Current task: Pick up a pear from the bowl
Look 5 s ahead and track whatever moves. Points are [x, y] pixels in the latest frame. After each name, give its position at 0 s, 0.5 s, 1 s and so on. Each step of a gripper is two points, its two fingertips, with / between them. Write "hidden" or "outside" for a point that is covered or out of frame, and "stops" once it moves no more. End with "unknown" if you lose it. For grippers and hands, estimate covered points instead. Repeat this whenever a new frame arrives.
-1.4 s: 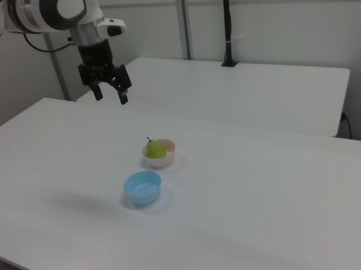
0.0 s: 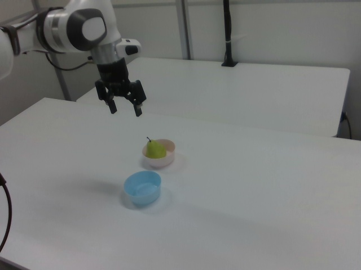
green pear: [156, 151] [156, 151] [156, 151] [156, 151] [156, 150] [157, 149] [159, 140] [170, 134] [193, 140] [198, 147] [204, 154]
gripper: [139, 115]/[116, 113] [154, 127]/[132, 125] [161, 141]/[141, 139] [164, 147]/[146, 145] [165, 151]/[150, 150] [165, 150]/[152, 149] [163, 137]/[149, 135] [178, 132]/[164, 130] [204, 141]/[190, 139] [212, 154]/[198, 152] [217, 156]/[198, 153]

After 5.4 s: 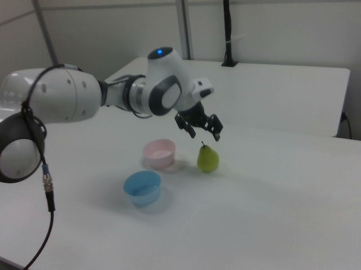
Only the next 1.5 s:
gripper: [218, 139]/[195, 137] [180, 115]/[158, 113] [146, 112]/[125, 109] [124, 108]/[103, 105]

